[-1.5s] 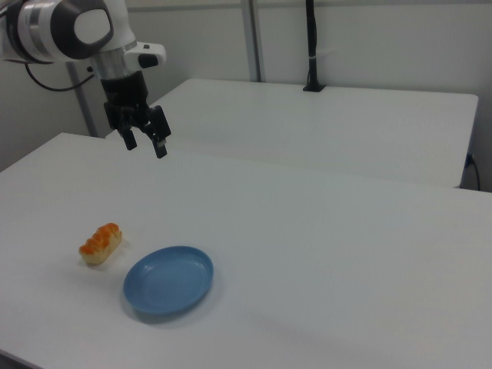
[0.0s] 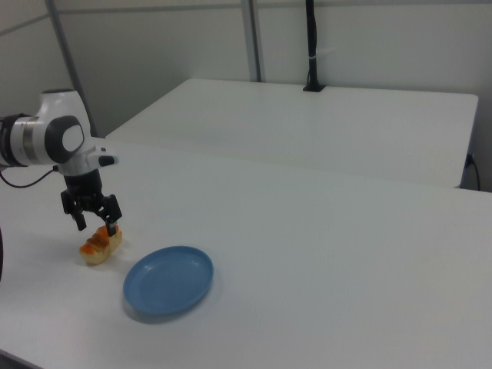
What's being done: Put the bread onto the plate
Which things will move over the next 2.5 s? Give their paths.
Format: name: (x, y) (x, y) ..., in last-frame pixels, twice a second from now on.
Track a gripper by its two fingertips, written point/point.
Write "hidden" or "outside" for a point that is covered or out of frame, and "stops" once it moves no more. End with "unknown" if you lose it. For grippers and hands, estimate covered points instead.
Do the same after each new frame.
orange-topped bread: (101, 244) (101, 243) (105, 236) (122, 234) (158, 266) (171, 276)
black robot gripper: (82, 229)/(112, 234) (89, 238)/(108, 242) (97, 236)/(111, 240) (114, 235)/(130, 240) (150, 266)/(168, 271) (152, 266)/(183, 268)

